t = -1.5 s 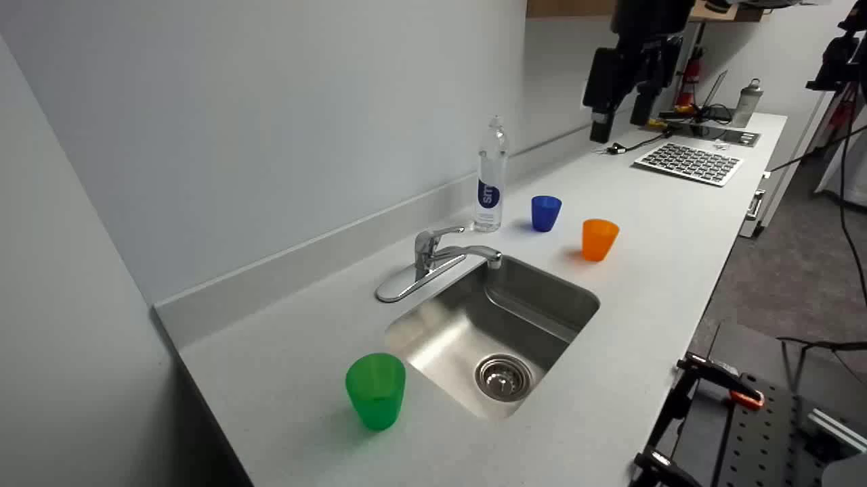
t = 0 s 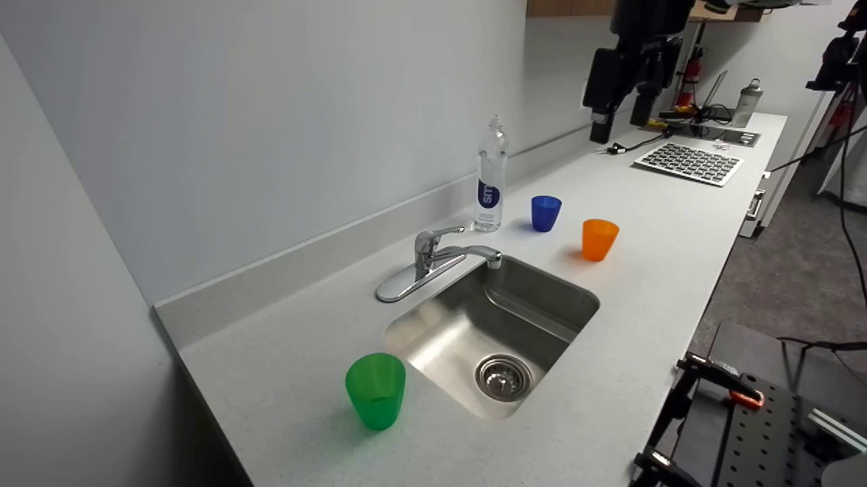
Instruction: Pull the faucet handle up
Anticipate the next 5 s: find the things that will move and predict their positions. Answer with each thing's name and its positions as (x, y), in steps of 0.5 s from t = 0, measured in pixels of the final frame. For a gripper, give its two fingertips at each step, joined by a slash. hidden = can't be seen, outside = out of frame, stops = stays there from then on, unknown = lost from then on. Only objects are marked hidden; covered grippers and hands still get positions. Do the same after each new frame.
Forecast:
gripper: (638, 125)/(599, 140) (637, 127)/(598, 142) (614, 124)/(575, 137) (569, 133)/(531, 145) (542, 138)/(506, 150) (540, 139)/(503, 151) (540, 142)/(503, 156) (508, 177)/(472, 191) (464, 206)/(429, 221) (454, 217)/(421, 232) (458, 218)/(424, 233)

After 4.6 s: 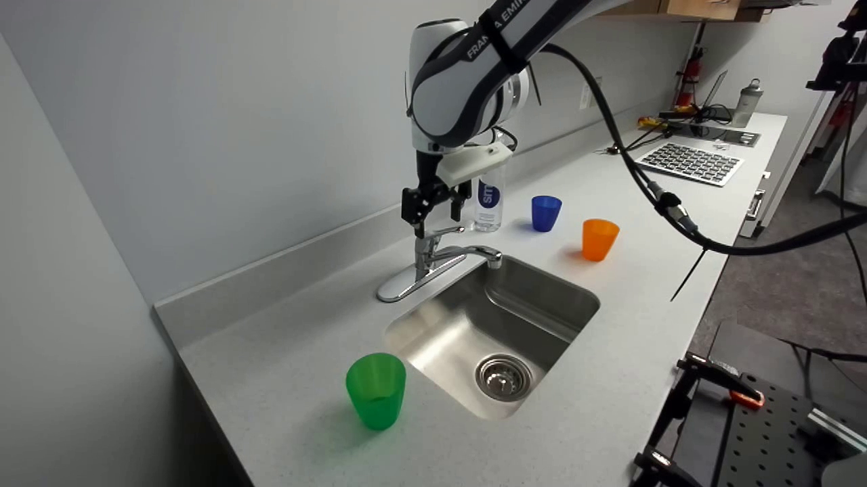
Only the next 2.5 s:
gripper: (454, 220)/(420, 235) (461, 216)/(427, 232) (466, 215)/(434, 231) (462, 225)/(429, 241) (458, 238)/(427, 254) (449, 245)/(436, 252)

